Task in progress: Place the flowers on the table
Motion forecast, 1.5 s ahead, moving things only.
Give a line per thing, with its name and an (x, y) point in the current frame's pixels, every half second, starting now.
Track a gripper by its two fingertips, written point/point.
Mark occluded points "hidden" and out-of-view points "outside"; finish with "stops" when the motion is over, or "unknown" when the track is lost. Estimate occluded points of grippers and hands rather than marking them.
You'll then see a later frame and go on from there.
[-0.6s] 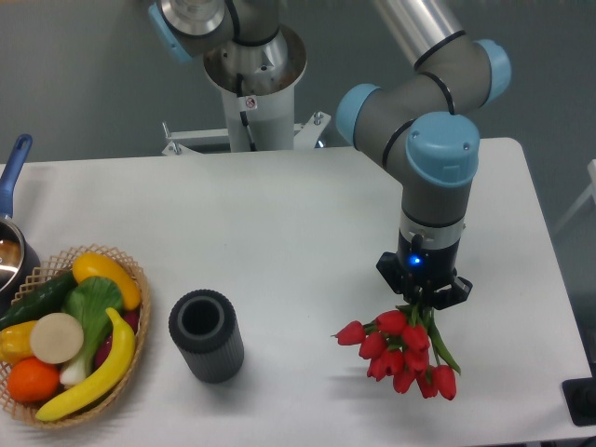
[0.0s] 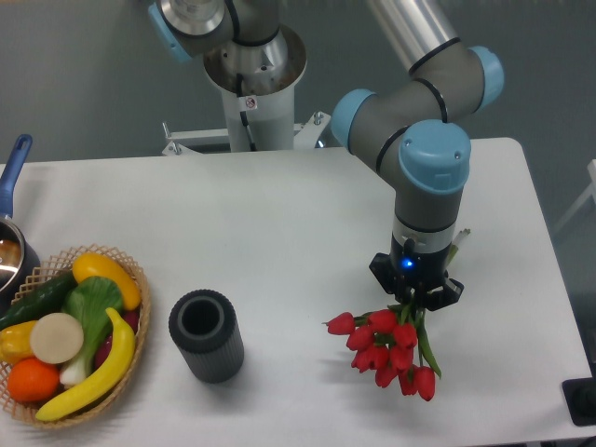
bunch of red tulips: (397, 339) (387, 338) (380, 341) (373, 344)
black robot gripper: (406, 305)/(417, 308) (398, 307)/(409, 311) (389, 304)/(421, 317) (380, 301)/(432, 324)

